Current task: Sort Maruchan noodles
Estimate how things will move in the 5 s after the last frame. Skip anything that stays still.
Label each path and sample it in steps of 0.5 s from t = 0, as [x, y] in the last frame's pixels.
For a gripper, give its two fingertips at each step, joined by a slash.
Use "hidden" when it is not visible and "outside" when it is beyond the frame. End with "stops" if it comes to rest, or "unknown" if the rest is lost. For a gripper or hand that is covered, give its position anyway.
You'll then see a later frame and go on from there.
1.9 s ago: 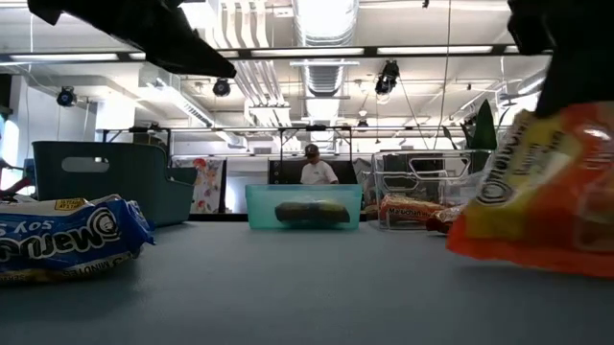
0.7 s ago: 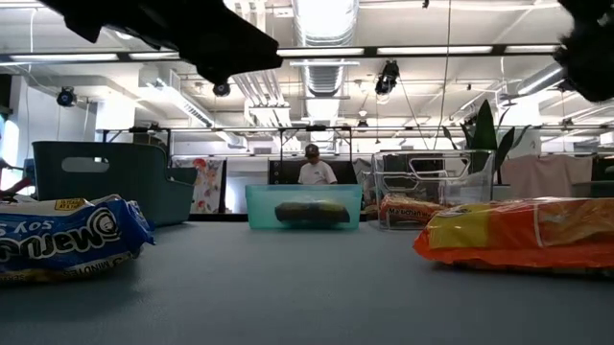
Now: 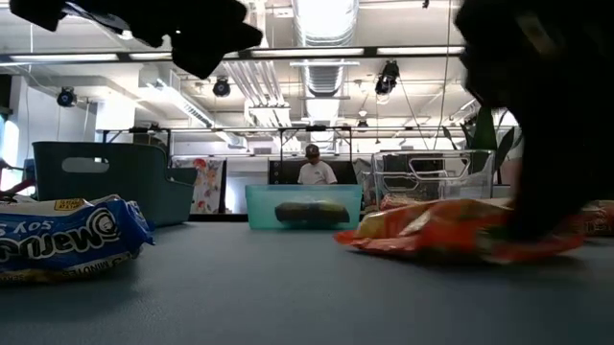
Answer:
orange chicken ramen packet: [465, 231] [465, 231] [465, 231] [465, 231] [464, 229] [457, 220] [451, 215] [444, 208] [423, 189] [345, 88] [390, 108]
robot's left gripper: [259, 36]/[244, 15] [299, 97]/[288, 80] [363, 117]/[365, 109] [384, 131]/[391, 124] [386, 208]/[395, 212] [368, 243]/[375, 250] [366, 245]/[373, 252] [358, 211]/[361, 216] [295, 105]/[296, 103] [242, 6]/outside outside
robot's right gripper: [529, 241]/[529, 241] [570, 180]/[570, 180] [573, 171]/[578, 173] [544, 179]/[568, 204] [510, 193]/[542, 228] [490, 196]/[523, 234] [465, 207]/[488, 240] [458, 181]/[470, 204] [441, 161]/[448, 177] [362, 72]/[367, 88] [395, 97]/[402, 102]

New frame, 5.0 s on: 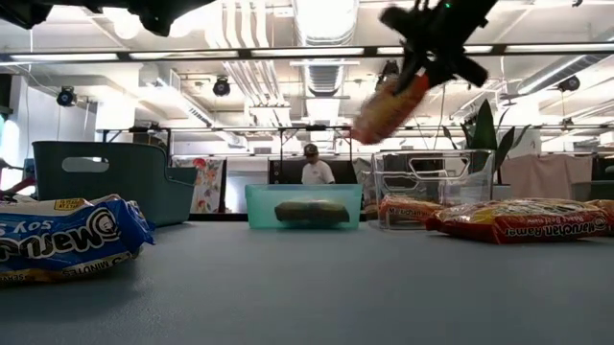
orange chicken ramen packet: [390, 108] [413, 152] [406, 167] [408, 172] [411, 178] [415, 185] [419, 193] stops
robot's left gripper: outside outside outside outside outside outside outside outside [230, 7]/outside [235, 27]/[234, 15] [235, 31]/[233, 18]
robot's right gripper: [395, 97]/[402, 102] [417, 137]/[425, 139] [406, 152]/[415, 155] [408, 161]/[419, 163] [406, 157]/[428, 160] [408, 140]/[427, 142] [413, 174]/[413, 174] [397, 155]/[397, 155] [376, 82]/[376, 82] [343, 51]/[343, 51] [359, 62]/[360, 62]

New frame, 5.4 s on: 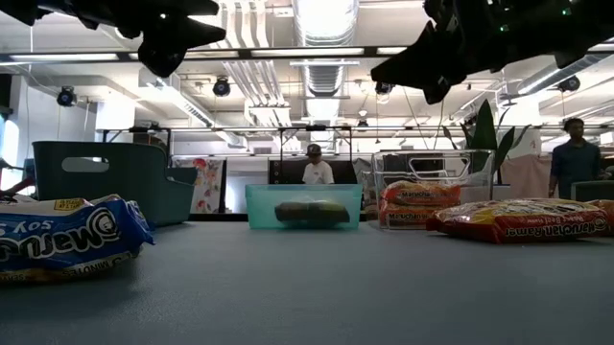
robot's left gripper: [224, 34]/[218, 13] [194, 46]/[183, 20] outside outside [20, 170]/outside [99, 185]/[60, 189] [123, 182]/[90, 183] [143, 188]/[116, 186] [138, 187]/[116, 185] [143, 190]/[107, 185] [148, 212]/[109, 208]

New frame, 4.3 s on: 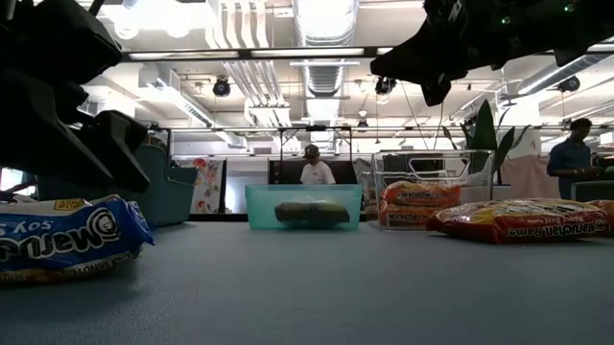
blue soy sauce ramen packet: [63, 240] [63, 241] [62, 242] [62, 243] [61, 243] [60, 242] [60, 242] [60, 244] [64, 244] [99, 205] [152, 142]
robot's left gripper: [143, 188]/[109, 183] [144, 207]/[103, 203] [145, 218]/[107, 213] [133, 218]/[119, 216] [134, 149]/[134, 149] [141, 143]/[139, 142] [161, 194]/[127, 187] [155, 220]/[118, 212] [150, 223]/[127, 216] [153, 164]/[152, 164] [163, 120]/[163, 120]

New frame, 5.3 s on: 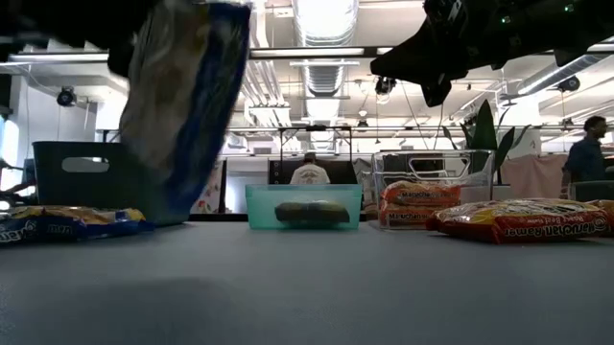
blue soy sauce ramen packet: [86, 222] [86, 222] [86, 222] [86, 222] [86, 222] [93, 223] [110, 225] [143, 229] [154, 229] [154, 229] [147, 229]
robot's left gripper: outside outside [158, 41]/[158, 41] [159, 90]/[159, 90] [178, 106]/[178, 106] [89, 163]/[89, 163] [93, 215]/[93, 215] [117, 191]/[117, 191] [100, 217]/[100, 217] [96, 202]/[96, 202] [86, 224]/[86, 219]
robot's right gripper: [369, 68]/[369, 68] [369, 68]/[369, 68] [369, 69]/[369, 69] [371, 75]/[371, 76] [372, 78]/[372, 78] [354, 41]/[354, 41] [355, 46]/[355, 46] [356, 46]/[356, 46] [333, 102]/[333, 102] [226, 171]/[226, 171] [230, 229]/[230, 229]

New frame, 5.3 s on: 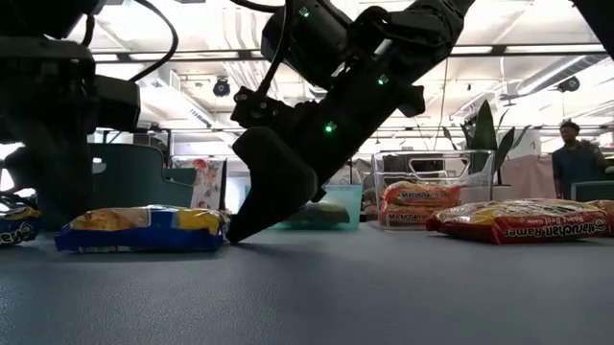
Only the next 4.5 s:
blue soy sauce ramen packet: [143, 229] [144, 229] [142, 228] [153, 226] [165, 224] [166, 221] [164, 216] [176, 189] [190, 156] [195, 135]
robot's left gripper: [84, 218]/[86, 197] [93, 220]/[99, 195] [103, 233]/[112, 212] [140, 213]/[153, 189] [160, 202]/[171, 184] [160, 202]/[161, 200] [159, 191]/[159, 191] [169, 155]/[169, 155] [186, 123]/[186, 122] [193, 83]/[193, 83]
robot's right gripper: [232, 242]/[232, 242] [222, 190]/[222, 190] [198, 218]/[198, 218] [207, 232]/[207, 232] [206, 229]/[206, 229] [193, 210]/[193, 210] [222, 141]/[222, 141] [284, 91]/[284, 91] [326, 138]/[326, 138] [314, 134]/[314, 135]

